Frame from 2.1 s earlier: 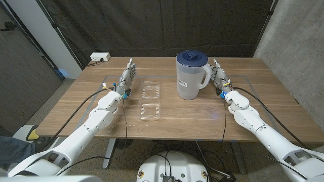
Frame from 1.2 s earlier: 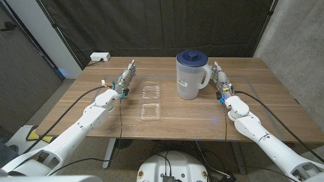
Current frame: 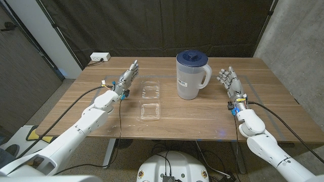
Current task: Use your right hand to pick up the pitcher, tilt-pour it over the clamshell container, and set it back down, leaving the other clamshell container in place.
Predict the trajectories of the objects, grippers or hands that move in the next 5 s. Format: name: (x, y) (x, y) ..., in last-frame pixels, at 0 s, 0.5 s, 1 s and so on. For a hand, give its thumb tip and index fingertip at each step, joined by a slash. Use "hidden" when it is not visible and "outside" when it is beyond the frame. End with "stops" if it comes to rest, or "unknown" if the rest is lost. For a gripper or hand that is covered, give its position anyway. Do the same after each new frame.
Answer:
left robot hand: (136, 61)/(138, 65) (135, 63)/(137, 67) (134, 64)/(137, 68) (134, 65)/(137, 69) (134, 66)/(137, 70) (132, 66)/(135, 71) stops
right robot hand: (230, 67)/(222, 70) (230, 72)/(223, 73) (224, 77)/(224, 75) (218, 82)/(224, 77) (212, 84)/(222, 77) (207, 82)/(217, 74) (204, 80)/(213, 73) (204, 79)/(212, 73) (203, 78)/(211, 72) (201, 78)/(210, 74) (201, 78)/(209, 75)

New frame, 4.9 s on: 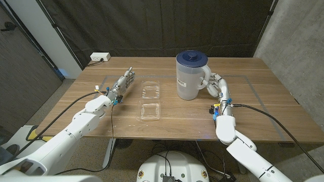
translucent pitcher with blue lid: (191, 74) (192, 73) (195, 72) (193, 71) (191, 72) (193, 72) (192, 72) (191, 69) (190, 66) (187, 67) (182, 70)
left robot hand: (131, 67)/(134, 72) (131, 67)/(134, 73) (131, 67)/(134, 73) (131, 67)/(134, 73) (131, 68)/(135, 73) (131, 67)/(135, 72) (131, 66)/(134, 71) (130, 65)/(134, 70) (130, 65)/(132, 70) (128, 64)/(131, 68) (125, 65)/(129, 68)
right robot hand: (201, 79)/(209, 75) (200, 76)/(208, 75) (200, 77)/(209, 75) (199, 76)/(207, 74) (197, 73)/(205, 71) (197, 72)/(205, 70) (199, 72)/(206, 70) (199, 68)/(206, 66) (198, 65)/(205, 64) (195, 66)/(201, 63) (190, 67)/(195, 63)

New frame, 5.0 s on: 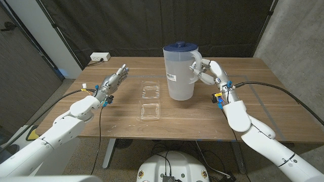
translucent pitcher with blue lid: (182, 70) (177, 73) (177, 74) (176, 75) (175, 78) (174, 82) (173, 82) (174, 83) (174, 83) (172, 81) (170, 78)
left robot hand: (125, 65)/(129, 68) (123, 66)/(127, 69) (121, 67)/(125, 70) (120, 66)/(124, 70) (118, 66)/(121, 69) (116, 65)/(120, 70) (118, 66)/(121, 70) (120, 66)/(124, 70) (124, 67)/(127, 71) (125, 67)/(128, 71) (126, 66)/(130, 70)
right robot hand: (190, 67)/(195, 63) (184, 69)/(189, 62) (182, 67)/(187, 60) (179, 67)/(183, 60) (176, 70)/(179, 61) (172, 72)/(174, 64) (169, 73)/(170, 64) (168, 72)/(168, 64) (167, 71)/(168, 63) (166, 68)/(167, 60) (165, 64)/(166, 57)

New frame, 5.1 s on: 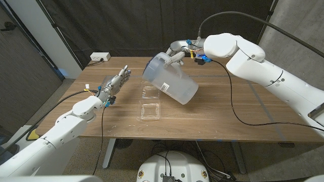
translucent pitcher with blue lid: (170, 78) (169, 74) (171, 70) (178, 64) (187, 62) (196, 61) (205, 63) (209, 67) (208, 69) (206, 70) (202, 71)
right robot hand: (165, 64)/(166, 57) (167, 59)/(168, 52) (173, 58)/(177, 50) (185, 53)/(190, 48) (194, 54)/(200, 49) (204, 56)/(211, 52) (211, 61)/(218, 57) (215, 65)/(222, 62) (213, 68)/(220, 65) (211, 69)/(217, 66) (207, 70)/(213, 68)

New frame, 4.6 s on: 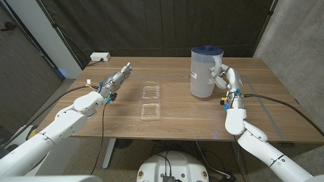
translucent pitcher with blue lid: (205, 70) (201, 71) (197, 72) (194, 72) (197, 71) (199, 70) stops
right robot hand: (210, 69)/(216, 67) (206, 71)/(212, 68) (202, 72)/(209, 69) (200, 73)/(206, 71) (198, 75)/(206, 72) (196, 76)/(206, 72) (194, 76)/(204, 71) (195, 76)/(204, 72) (201, 75)/(207, 71) (211, 71)/(213, 70) (217, 69)/(215, 73)

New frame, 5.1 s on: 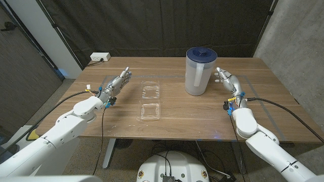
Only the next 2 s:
right robot hand: (218, 68)/(215, 73) (217, 68)/(213, 72) (217, 66)/(211, 71) (216, 65)/(210, 70) (215, 64)/(209, 69)

